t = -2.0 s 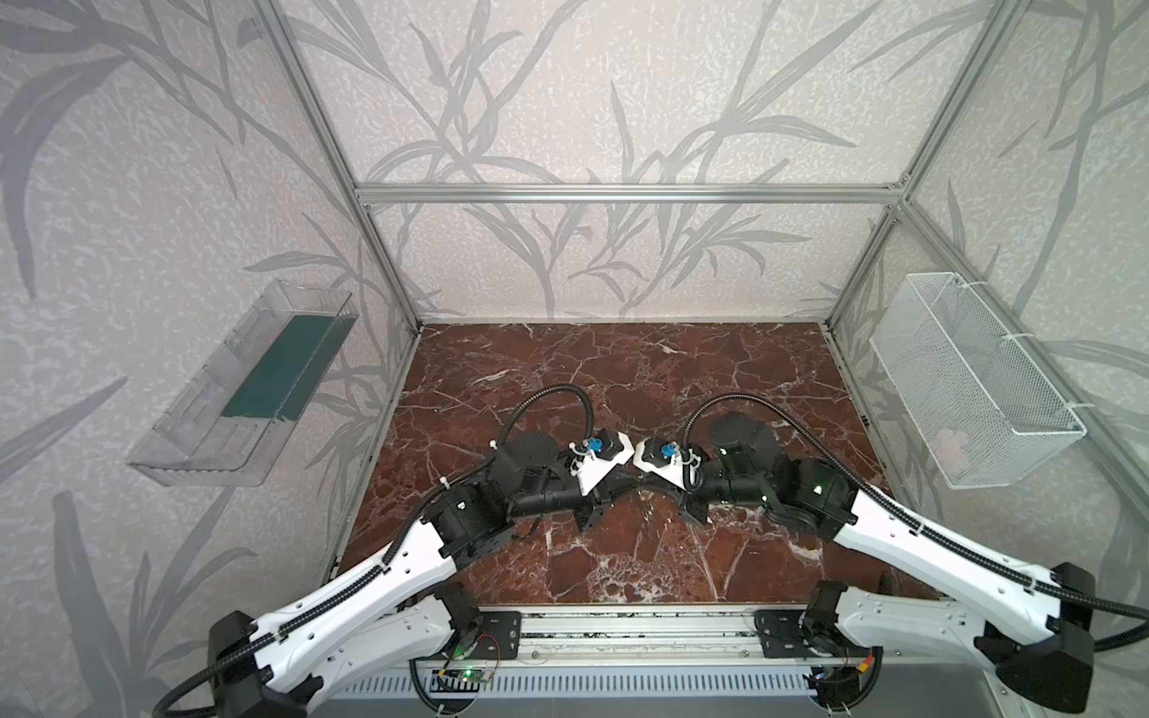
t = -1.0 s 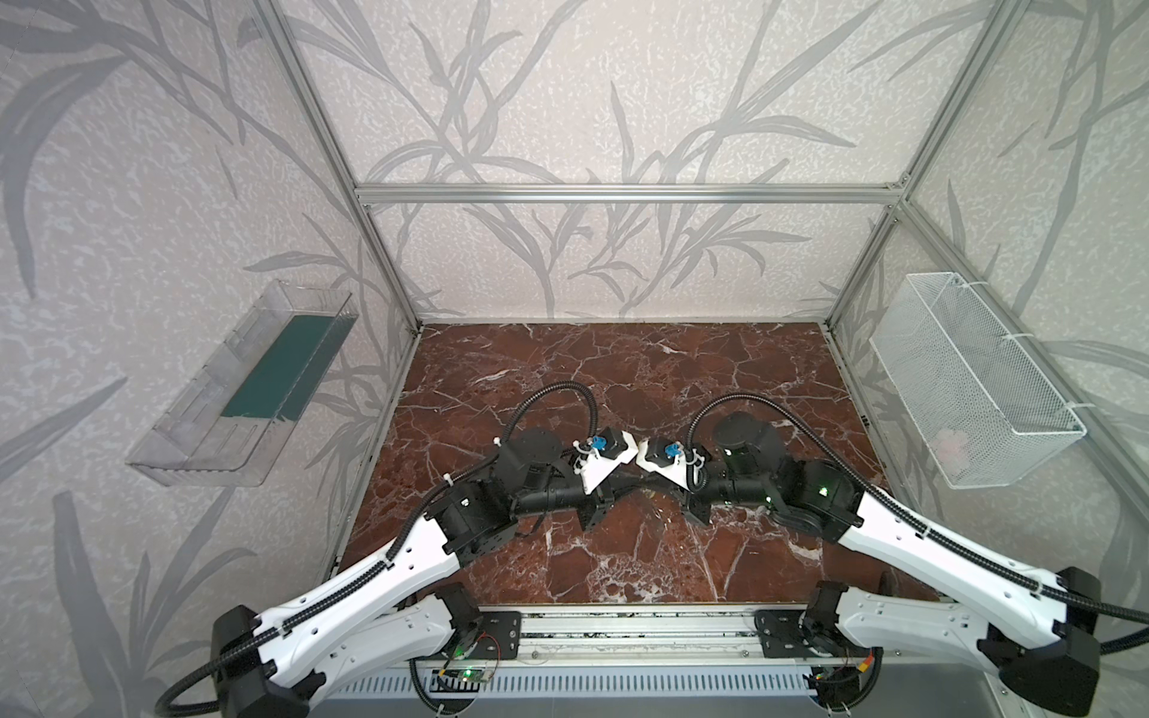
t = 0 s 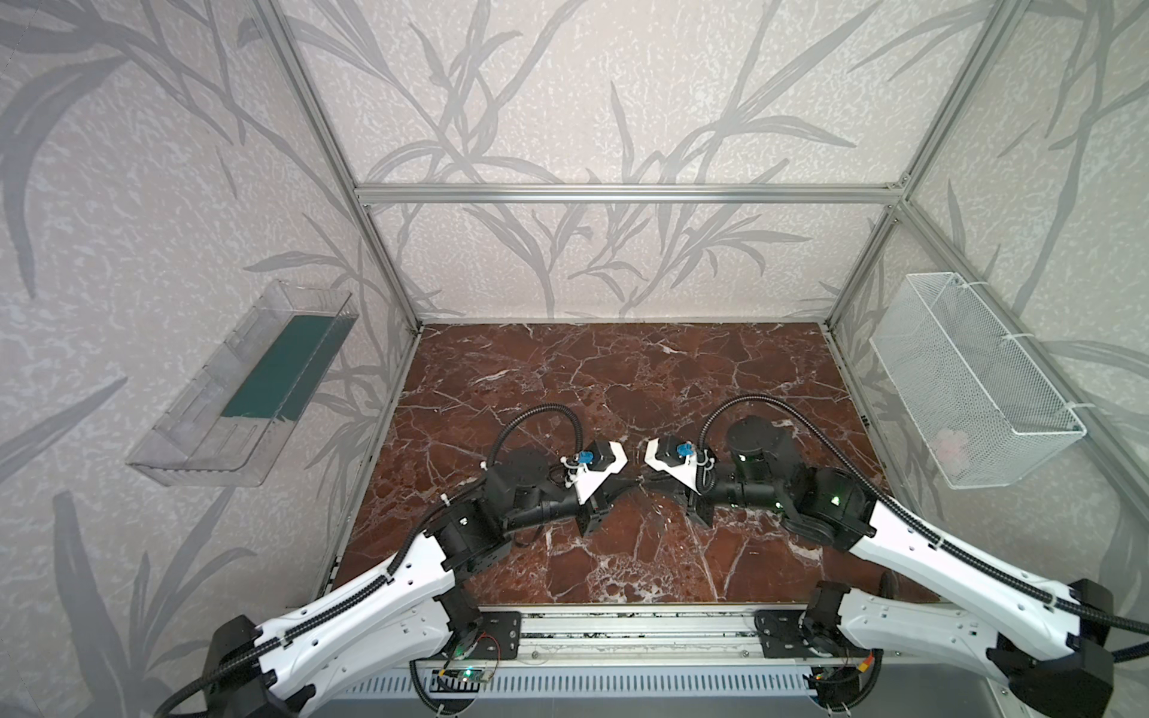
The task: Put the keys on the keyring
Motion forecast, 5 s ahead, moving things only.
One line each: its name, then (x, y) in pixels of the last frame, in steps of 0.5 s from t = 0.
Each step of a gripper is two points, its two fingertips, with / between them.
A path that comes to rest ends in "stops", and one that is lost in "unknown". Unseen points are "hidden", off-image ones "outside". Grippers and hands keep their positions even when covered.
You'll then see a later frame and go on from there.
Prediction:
left gripper: (637, 477)/(637, 483) (637, 477)/(637, 481) (639, 481)/(639, 485) (640, 483)/(640, 486) (639, 486)/(639, 489) (637, 489)/(637, 493) (635, 491)/(635, 495) (628, 487)/(629, 493) (608, 473)/(613, 489) (627, 470)/(629, 479) (640, 471)/(640, 476)

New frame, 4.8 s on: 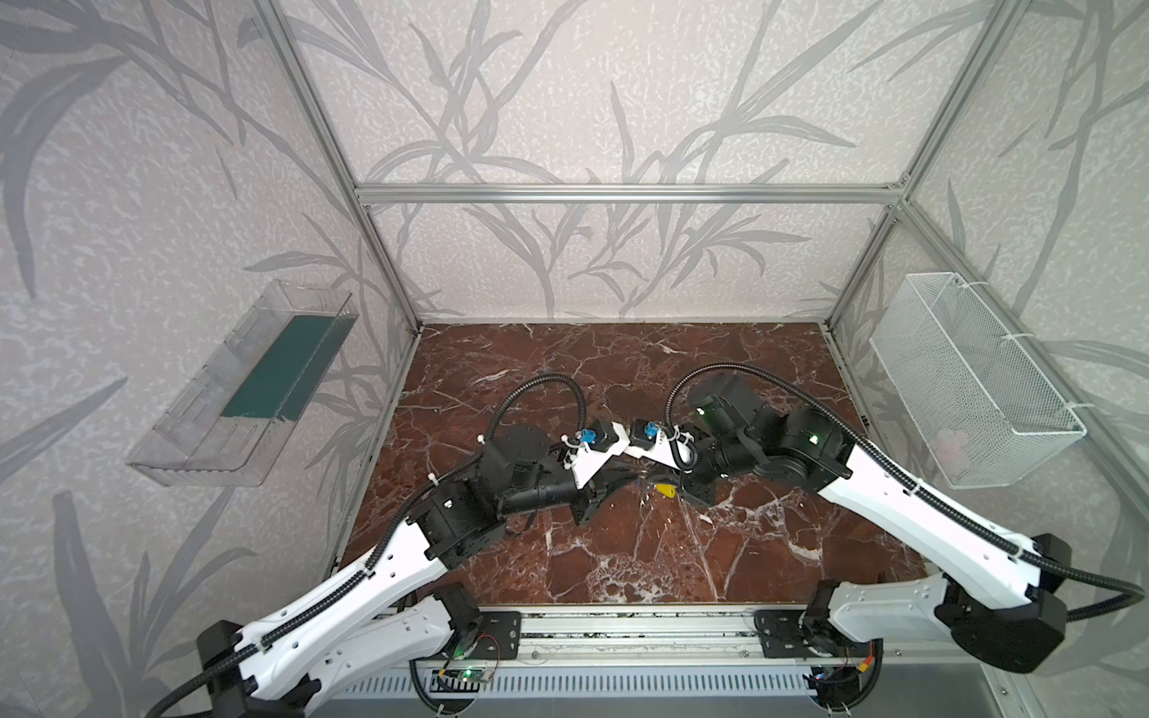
key with yellow tag: (664, 490) (663, 495) (660, 500) (663, 502) (663, 504) (651, 502) (644, 501) (642, 503) stops

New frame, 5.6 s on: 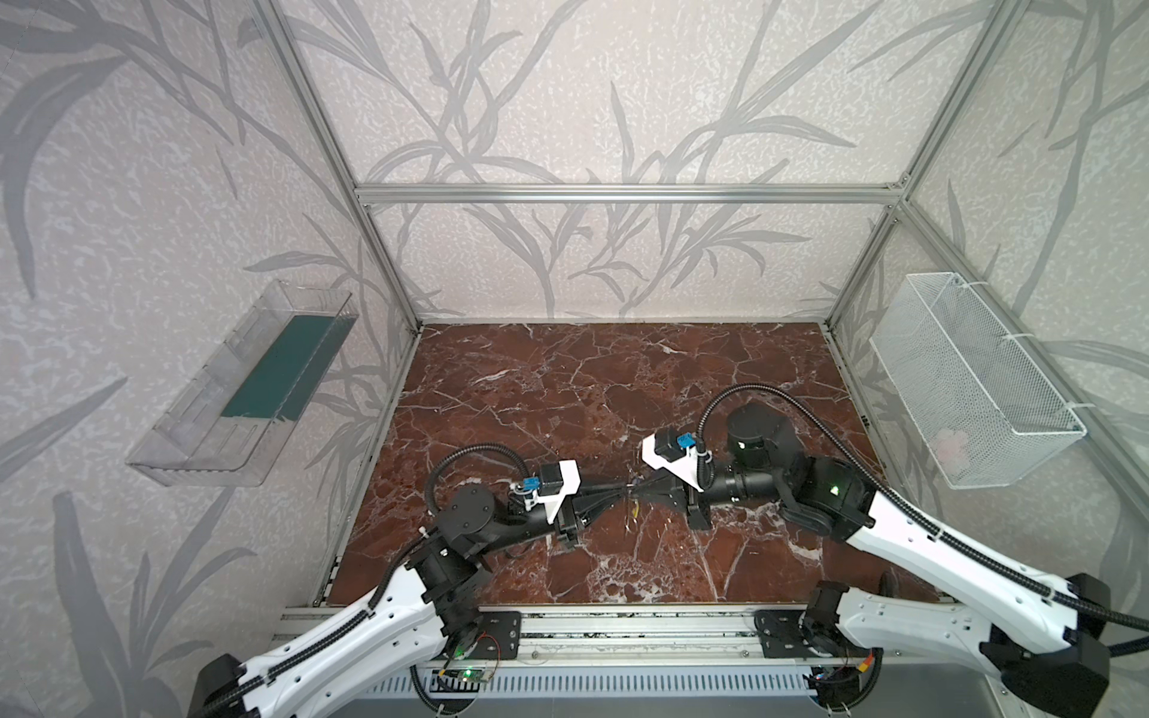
left gripper: (625, 486)/(625, 492) (603, 467)/(610, 479) (637, 472)/(637, 479) (641, 476)/(641, 481) (643, 478)/(643, 484) (642, 479)/(642, 485) (638, 479)/(638, 484) (632, 479)/(632, 483) (627, 478)/(627, 483) (623, 476)/(624, 484) (614, 472)/(618, 482)

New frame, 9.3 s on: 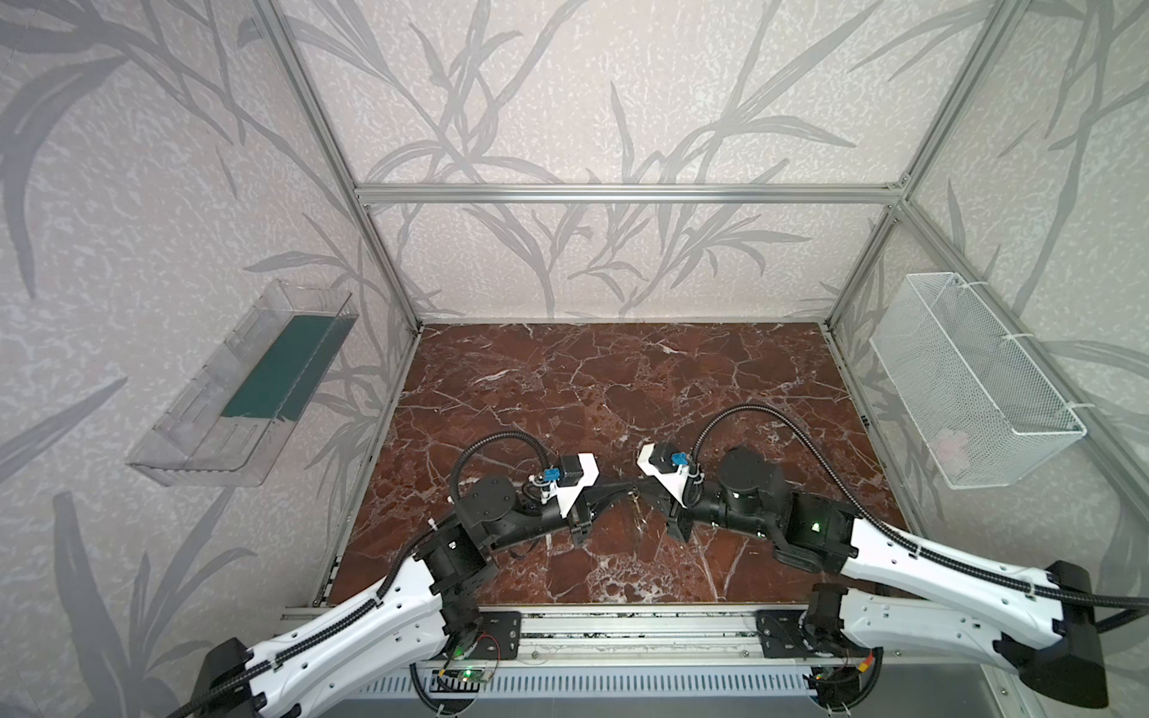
perforated metal keyring plate: (634, 499) (626, 491) (624, 492) (626, 498) (622, 501) (615, 505) (608, 508) (609, 508) (616, 506) stops
right gripper: (636, 483)/(636, 490) (633, 492)/(633, 499) (632, 501)/(632, 508) (632, 510)/(632, 516) (628, 510)/(628, 516) stops

